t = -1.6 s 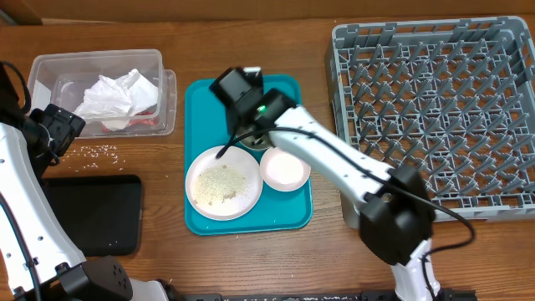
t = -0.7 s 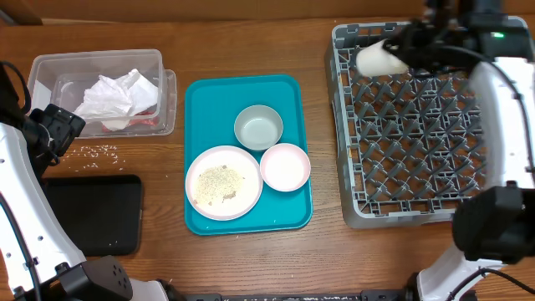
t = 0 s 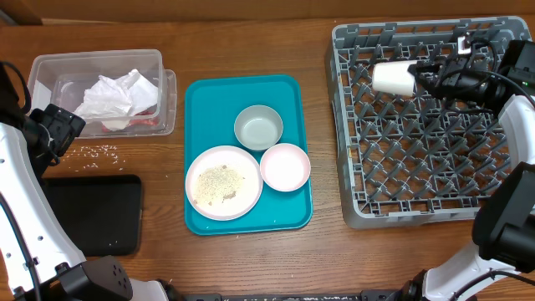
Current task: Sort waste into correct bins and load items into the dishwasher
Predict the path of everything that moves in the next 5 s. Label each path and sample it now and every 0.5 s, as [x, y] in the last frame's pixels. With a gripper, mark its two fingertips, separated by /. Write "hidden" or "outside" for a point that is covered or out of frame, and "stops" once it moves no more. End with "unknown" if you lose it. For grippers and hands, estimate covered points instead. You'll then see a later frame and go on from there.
white cup: [394, 78] [393, 81] [392, 85] [391, 88] [399, 90] [405, 97] [405, 102] [406, 105] [408, 107] stops
right gripper: [410, 68]/[410, 73] [409, 71]/[409, 76] [407, 73]/[407, 78] [407, 76]/[407, 81] [422, 79]/[423, 84] [436, 75]/[439, 83] [404, 82]/[412, 90] [390, 93]/[399, 99] [403, 96]/[410, 101] [395, 94]/[403, 99] [298, 92]/[304, 104]

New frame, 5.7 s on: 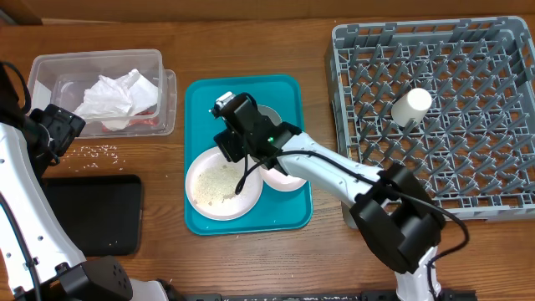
grey bowl: [258, 128] [258, 128] hidden hidden hidden hidden [447, 58] [430, 56] [431, 56] [441, 59] [452, 64]
right gripper: [231, 143]/[245, 134] [234, 142]/[245, 134] [250, 126]/[259, 120] [275, 99]/[283, 95] [299, 72]/[306, 70] [424, 44]/[429, 46] [449, 41]/[452, 46] [436, 41]/[439, 46] [436, 40]/[439, 45] [448, 40]/[451, 45] [473, 55]/[476, 61]

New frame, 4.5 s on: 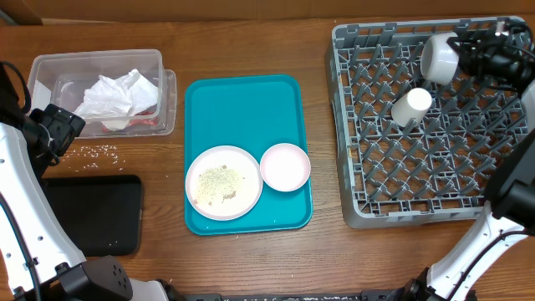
grey bowl: [441, 59] [452, 64] [451, 71] [453, 76] stops
right gripper: [448, 40]/[451, 45] [473, 55]/[476, 61] [475, 53]/[481, 67] [464, 54]/[474, 70] [458, 60]/[467, 75] [457, 67]/[464, 80] [457, 67]/[464, 80] [452, 65]/[460, 80] [451, 55]/[461, 71] [368, 72]/[376, 84] [262, 125]/[266, 139]

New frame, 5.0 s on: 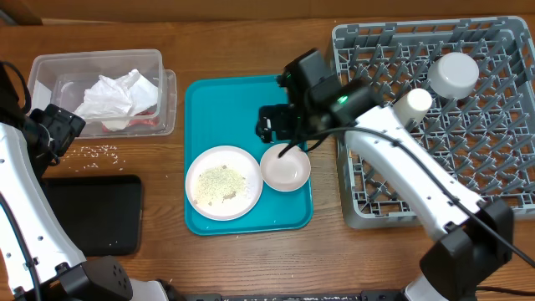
pink bowl: [285, 167] [285, 167] [285, 167] [285, 168] [306, 152] [340, 123] [392, 101] [433, 109] [432, 117] [441, 128] [447, 139]
right gripper: [262, 125]/[266, 139] [270, 140]/[278, 155] [269, 145]/[281, 161] [269, 151]/[277, 162] [290, 137]/[296, 143] [325, 108]/[331, 113] [381, 84]/[386, 90] [430, 92]/[434, 96] [437, 99]/[441, 103] [452, 109]/[456, 115] [458, 118]/[463, 128]

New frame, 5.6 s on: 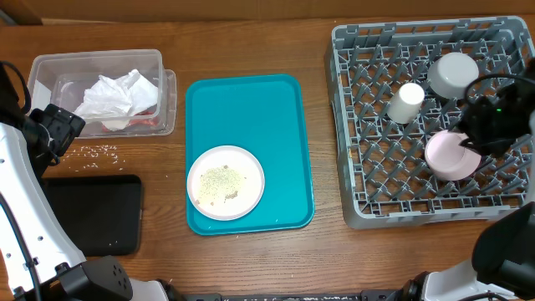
left gripper: [52, 161]/[59, 157] [52, 161]/[59, 157] [52, 161]/[59, 157] [52, 161]/[59, 157] [52, 161]/[59, 157] [52, 161]/[59, 157] [52, 161]/[59, 157] [48, 161]/[55, 162] [53, 159]/[66, 175] [129, 143]/[153, 160] [228, 147]/[248, 165]
right gripper: [456, 127]/[464, 145] [458, 131]/[465, 145] [469, 130]/[476, 145] [388, 114]/[395, 130] [307, 99]/[314, 115] [336, 101]/[343, 115] [470, 109]/[481, 119] [476, 110]/[487, 120] stops

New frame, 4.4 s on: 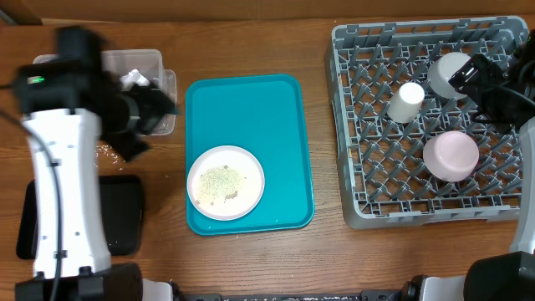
pale pink plate with rice: [226, 182] [226, 182] [226, 182] [226, 182] [226, 182] [223, 184] [216, 180] [206, 166] [123, 158] [79, 168] [79, 181]
left gripper: [104, 142]/[130, 159] [226, 146]/[247, 165] [235, 149]/[254, 165] [237, 144]/[255, 158] [237, 149]/[252, 162] [242, 158]/[250, 167] [241, 156]/[246, 162] [233, 142]/[237, 146] [141, 125]/[145, 129] [91, 131]/[96, 134] [84, 143]/[89, 144]

